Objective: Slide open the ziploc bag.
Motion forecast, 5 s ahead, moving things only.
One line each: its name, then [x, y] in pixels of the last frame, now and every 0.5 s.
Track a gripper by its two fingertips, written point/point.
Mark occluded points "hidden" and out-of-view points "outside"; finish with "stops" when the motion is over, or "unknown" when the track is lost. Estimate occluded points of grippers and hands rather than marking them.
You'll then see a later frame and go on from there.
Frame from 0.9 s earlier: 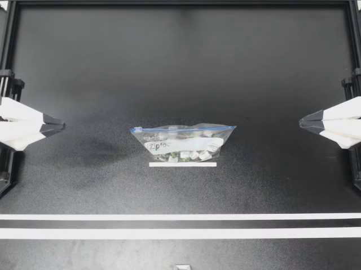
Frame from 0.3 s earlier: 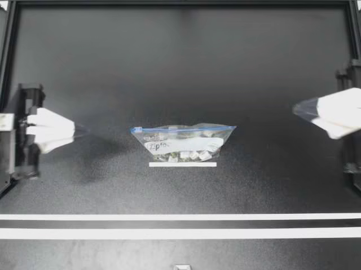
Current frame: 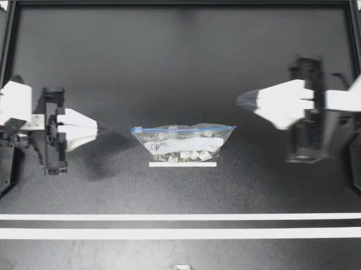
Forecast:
left gripper: [111, 128]/[111, 130] [127, 124]/[128, 139] [135, 124]/[137, 139] [139, 129]/[139, 134] [139, 131]/[139, 134] stops
right gripper: [236, 99]/[236, 102] [169, 103]/[167, 116] [139, 110]/[137, 127] [135, 118]/[133, 134] [136, 119]/[135, 136] [137, 126]/[136, 134] [158, 128]/[158, 132] [184, 128]/[184, 132] [210, 128]/[210, 132] [223, 127]/[223, 131] [229, 127]/[229, 131]

